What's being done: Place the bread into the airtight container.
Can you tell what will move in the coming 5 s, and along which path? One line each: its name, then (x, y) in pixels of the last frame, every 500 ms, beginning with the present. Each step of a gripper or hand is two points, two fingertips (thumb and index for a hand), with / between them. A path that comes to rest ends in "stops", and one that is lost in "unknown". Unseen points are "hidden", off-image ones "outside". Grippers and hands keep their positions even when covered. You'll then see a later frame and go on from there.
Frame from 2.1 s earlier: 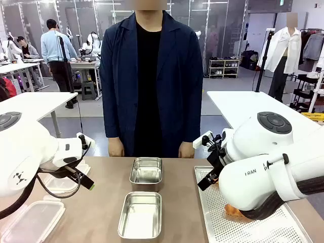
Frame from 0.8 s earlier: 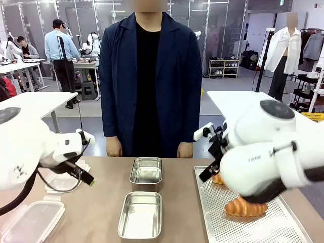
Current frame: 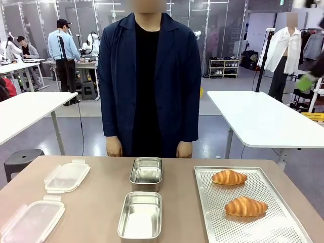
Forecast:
robot's right gripper: (313, 75)/(301, 87) outside outside outside (285, 143)/(312, 164) (269, 161)/(282, 183) (253, 174)/(261, 195) (250, 183)/(257, 204) (246, 192)/(253, 212) (243, 197)/(249, 216) (242, 206)/(245, 216)

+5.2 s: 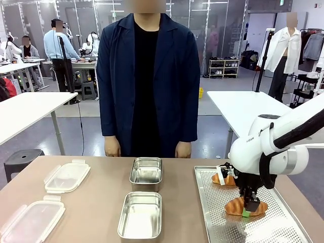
large croissant: (246, 207) (248, 185) (249, 171) (247, 170) (215, 178) (180, 188) (154, 197) (146, 205) (141, 212) (141, 215) (141, 219)
robot's right gripper: (242, 206)/(245, 214) (244, 185)/(246, 194) (244, 168)/(246, 177) (243, 171)/(245, 180) (215, 172)/(213, 181) (180, 186)/(168, 191) (157, 197)/(143, 198) (151, 206)/(137, 204) (152, 212)/(128, 209) stops

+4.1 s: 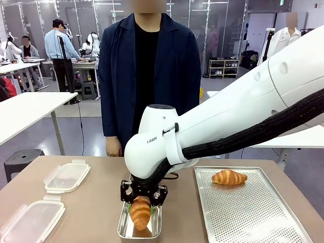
large croissant: (140, 213) (141, 216) (141, 219) (141, 222) stops
large clear plastic lid: (32, 223) (32, 223) (32, 223) (32, 223) (32, 223) (32, 223) (32, 223) (32, 223) (36, 222) (101, 206) (141, 207)
hand on the left: (121, 156)/(117, 159) (121, 156)/(117, 159) (122, 156)/(118, 159) (123, 155)/(119, 158) (127, 155)/(123, 158) (132, 154)/(128, 158) (113, 164)/(107, 167) (88, 176)/(80, 180) (69, 198)/(59, 201) (96, 199)/(89, 206) (123, 202)/(114, 210)
hand on the right: (176, 157)/(180, 160) (177, 157)/(181, 160) (177, 157)/(181, 160) (178, 157)/(182, 160) (183, 156)/(187, 160) (187, 156)/(191, 159) (171, 151)/(172, 156) (149, 146)/(146, 152) (126, 166)/(120, 174) (142, 191)/(146, 200) (156, 209)/(168, 221)
robot's right gripper: (151, 213)/(128, 210) (153, 211)/(127, 208) (154, 212)/(127, 208) (154, 212)/(127, 208) (154, 212)/(127, 208) (154, 207)/(128, 203) (199, 167)/(172, 168) (251, 156)/(228, 160) (259, 155)/(242, 163) (249, 157)/(234, 165) (271, 147)/(256, 148)

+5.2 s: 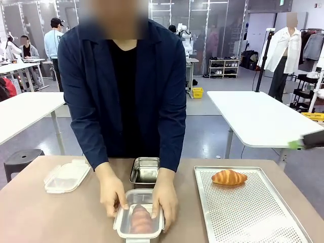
hand on the left: (127, 208)/(114, 216) (129, 211)/(113, 226) (131, 214)/(112, 235) (148, 235)/(144, 242) (143, 219)/(138, 227) (111, 143)/(109, 148) (122, 148)/(119, 152) (129, 152)/(126, 155) (132, 150)/(129, 154) (136, 150)/(133, 154) (138, 150)/(135, 154)
hand on the right: (154, 217)/(166, 229) (152, 216)/(165, 230) (151, 214)/(164, 232) (149, 216)/(139, 218) (161, 204)/(150, 207) (208, 141)/(205, 145) (197, 141)/(197, 145) (188, 142)/(190, 147) (185, 151)/(188, 155) (187, 154)/(190, 158) (192, 151)/(194, 155)
robot's right gripper: (308, 149)/(294, 147) outside outside outside outside outside outside outside outside/(319, 147) (281, 139)/(277, 156) (254, 156)/(256, 174)

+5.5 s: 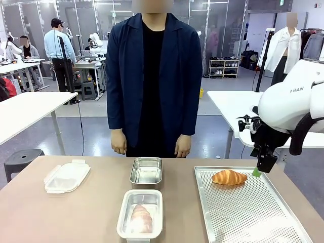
small croissant: (229, 178) (229, 178) (229, 178) (229, 178) (229, 178) (229, 178) (229, 177) (229, 170) (226, 157) (212, 150) (187, 149)
robot's right gripper: (253, 157)/(255, 175) (248, 156)/(250, 173) (231, 159)/(234, 176) (230, 162)/(235, 177) (229, 164)/(234, 178) (228, 170)/(232, 184) (228, 175)/(231, 185) (228, 173)/(231, 180) (228, 155)/(229, 162) (213, 151)/(213, 158) (190, 151)/(188, 157)

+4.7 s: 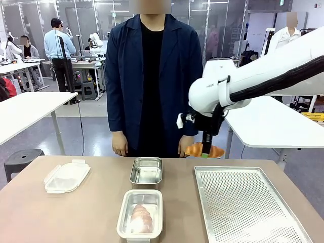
small croissant: (205, 150) (175, 149) (158, 153) (157, 152) (160, 150) (152, 152) (149, 162) (146, 171) (144, 173) (143, 176) (143, 176)
robot's right gripper: (205, 151)/(205, 158) (178, 150)/(176, 157) (161, 154)/(158, 161) (161, 153)/(158, 160) (163, 151)/(158, 156) (155, 155)/(145, 155) (152, 168)/(141, 167) (153, 173)/(137, 171) (154, 172)/(134, 170) stops

